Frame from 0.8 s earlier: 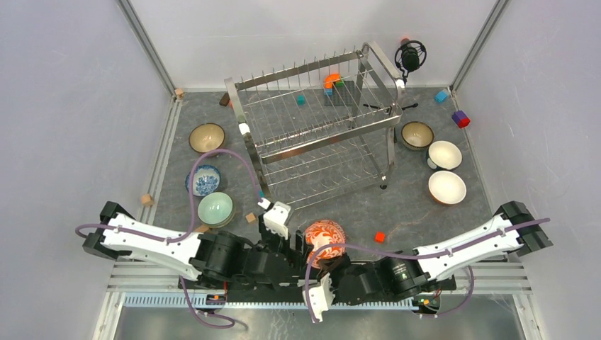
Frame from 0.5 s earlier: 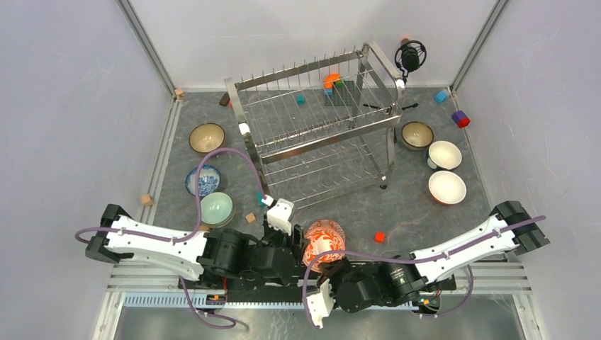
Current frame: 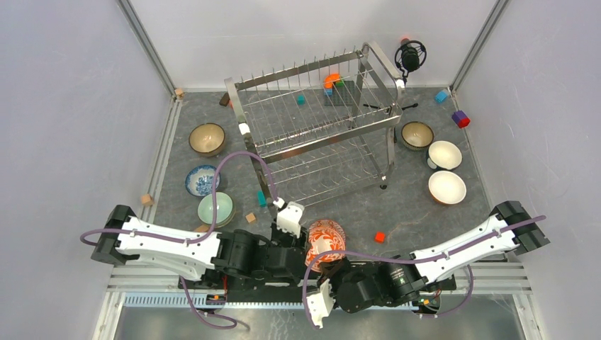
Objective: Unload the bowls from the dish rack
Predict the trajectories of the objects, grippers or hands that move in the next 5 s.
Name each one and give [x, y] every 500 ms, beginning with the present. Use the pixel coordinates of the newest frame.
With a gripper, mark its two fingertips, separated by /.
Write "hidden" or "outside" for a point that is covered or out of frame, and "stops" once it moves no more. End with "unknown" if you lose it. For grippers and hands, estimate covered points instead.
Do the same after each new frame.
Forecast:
red-and-white patterned bowl: [321, 250] [320, 253] [317, 251] [315, 244] [320, 238] [324, 237] stops
robot's left gripper: [297, 238]/[309, 244] [306, 242]/[307, 242] [301, 240]/[301, 240] [297, 236]/[297, 236] [303, 235]/[303, 235] [308, 235]/[308, 235] [307, 234]/[307, 234] [309, 237]/[309, 236] stops
robot's right gripper: [320, 266]/[320, 265] [320, 269]/[318, 264] [312, 273]/[318, 240] [321, 202]/[342, 188] [333, 220]/[342, 212] [339, 224]/[345, 219] [339, 223]/[339, 223] [340, 225]/[340, 225] [341, 226]/[341, 226] [339, 226]/[339, 226] [339, 230]/[339, 230]

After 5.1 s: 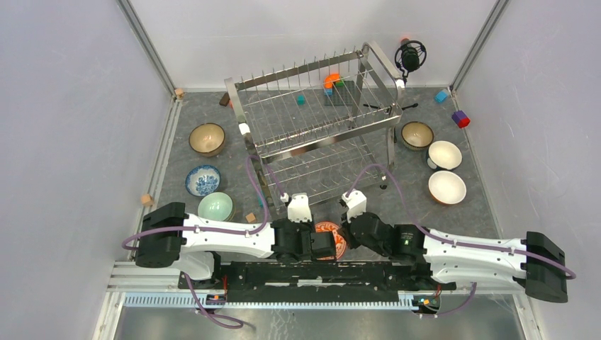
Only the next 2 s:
robot's left gripper: [305, 236]/[312, 236] [305, 236]/[312, 235] [304, 236]/[312, 235] [298, 234]/[318, 233] [290, 223]/[317, 225]
robot's right gripper: [339, 231]/[339, 231] [339, 231]/[339, 231] [338, 235]/[345, 230] [334, 234]/[347, 225] [330, 222]/[351, 205]

